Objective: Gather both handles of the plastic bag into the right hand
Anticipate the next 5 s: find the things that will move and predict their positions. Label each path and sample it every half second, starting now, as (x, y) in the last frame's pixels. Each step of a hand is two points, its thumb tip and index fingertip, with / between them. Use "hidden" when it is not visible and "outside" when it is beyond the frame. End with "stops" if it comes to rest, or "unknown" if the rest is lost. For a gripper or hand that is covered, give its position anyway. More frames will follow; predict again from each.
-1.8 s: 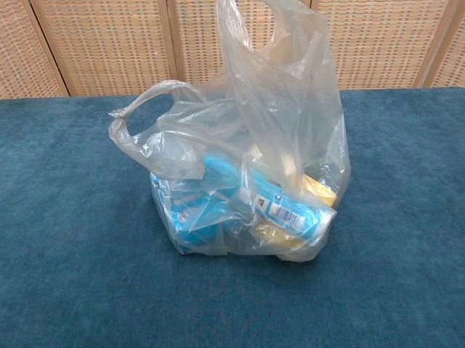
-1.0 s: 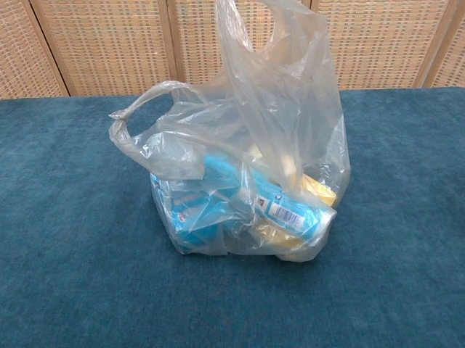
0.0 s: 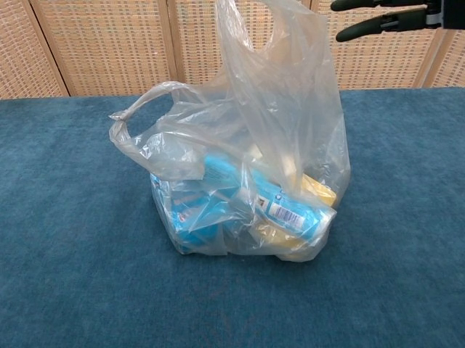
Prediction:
left robot hand: outside outside outside outside outside outside outside (69, 125)/(100, 25) (99, 129)/(134, 35) (115, 135)/(157, 50) (115, 134)/(160, 58)
right robot hand: (360, 0)/(331, 0) (316, 0)/(286, 0) (276, 14)/(244, 7) (228, 20)/(209, 9) (191, 5)/(180, 11) (200, 20)/(184, 22) (220, 26)/(198, 24) (234, 21)/(209, 19) (230, 11)/(210, 13) (223, 2)/(205, 3) (227, 0)/(209, 1)

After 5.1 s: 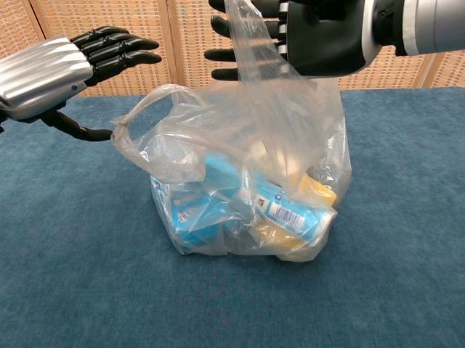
clear plastic bag with groceries: (250, 152) (250, 152) (250, 152) (251, 150) (251, 149) (251, 147) (251, 145) (250, 142) (249, 140) (247, 137) (245, 131)
left robot hand: (115, 134)/(161, 59) (105, 147)/(151, 76) (121, 148)/(165, 81) (147, 131)/(182, 67) (161, 112)/(188, 69) (166, 92)/(184, 67) (159, 61)/(169, 52) (152, 35)/(165, 12) (147, 13)/(159, 0) (145, 0)/(157, 0) outside
right robot hand: (228, 0)/(210, 1) (230, 0)/(213, 2) (234, 0)/(216, 1) (238, 0)/(220, 0) (238, 0)/(220, 1) (238, 0)/(220, 2) (235, 0)/(217, 0) (234, 0)/(215, 0) (235, 0)/(217, 0) (236, 0)/(218, 0) outside

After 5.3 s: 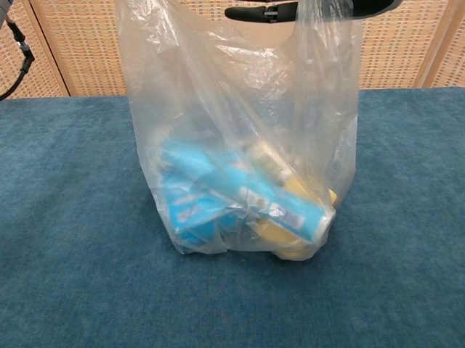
clear plastic bag with groceries: (244, 127) (242, 125) (245, 127) (248, 128) (252, 129) (252, 130) (249, 131) (248, 133) (249, 134) stops
right robot hand: outside outside outside outside outside outside outside outside (189, 0)/(167, 0) (193, 0)/(171, 0) (198, 0)/(177, 0)

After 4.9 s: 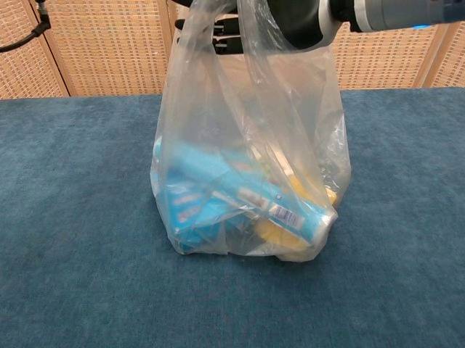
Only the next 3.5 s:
clear plastic bag with groceries: (251, 137) (249, 132) (244, 128) (243, 125) (243, 125) (249, 124) (256, 123) (256, 122)

